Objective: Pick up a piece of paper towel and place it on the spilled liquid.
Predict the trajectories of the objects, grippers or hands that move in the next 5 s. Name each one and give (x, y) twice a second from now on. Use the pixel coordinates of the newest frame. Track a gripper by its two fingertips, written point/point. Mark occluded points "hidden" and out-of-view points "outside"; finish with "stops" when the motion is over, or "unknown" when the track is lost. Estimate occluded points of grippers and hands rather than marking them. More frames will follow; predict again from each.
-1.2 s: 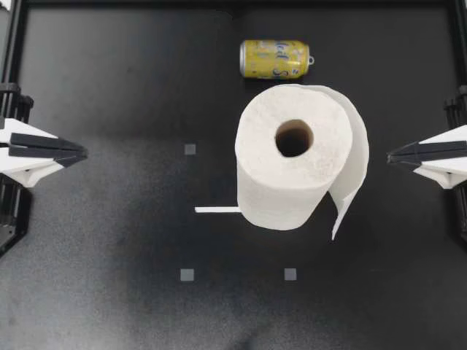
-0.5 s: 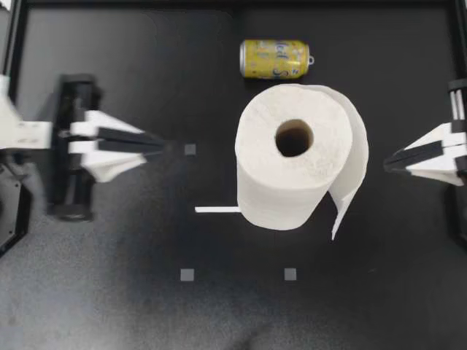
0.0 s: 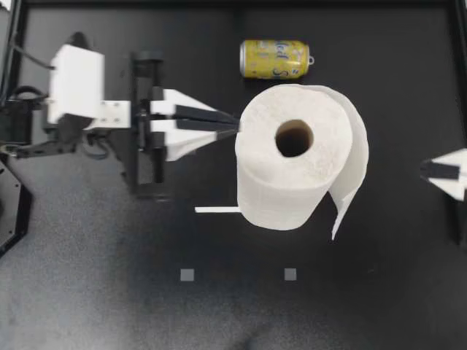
white paper towel sheet: (341, 160) (341, 160) (341, 160) (341, 160) (339, 161) (337, 161) (344, 161) (353, 160) (376, 175) (398, 190) (407, 175)
robot's left gripper: (226, 122)/(226, 124) (260, 122)/(260, 124) (259, 125)/(259, 127) stops
robot's right gripper: (424, 172)/(425, 170) (381, 231)/(383, 229) (357, 257)/(370, 249) (325, 240)/(383, 216) (331, 216)/(389, 195) (350, 204)/(369, 197) (359, 202)/(359, 202) (384, 187)/(384, 187) (419, 199)/(420, 199) outside (439, 165)/(439, 165)

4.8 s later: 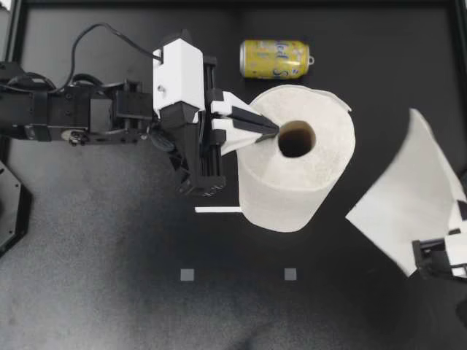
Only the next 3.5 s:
white paper towel sheet: (412, 198) (401, 139) (402, 91) (394, 72) (375, 69) (359, 68) (354, 71) (349, 74)
robot's left gripper: (259, 127)/(259, 128) (256, 125)/(256, 127) (254, 122)/(254, 124) (237, 117)/(237, 119) (237, 117)/(238, 119) (233, 118)/(233, 120) (222, 117)/(222, 119) (219, 118)/(219, 120)
robot's right gripper: (465, 191)/(465, 191) (436, 123)/(436, 123) (455, 69)/(455, 69) (426, 55)/(426, 55) (391, 49)/(391, 49) (378, 36)/(378, 36) (361, 33)/(390, 19) (362, 16)/outside

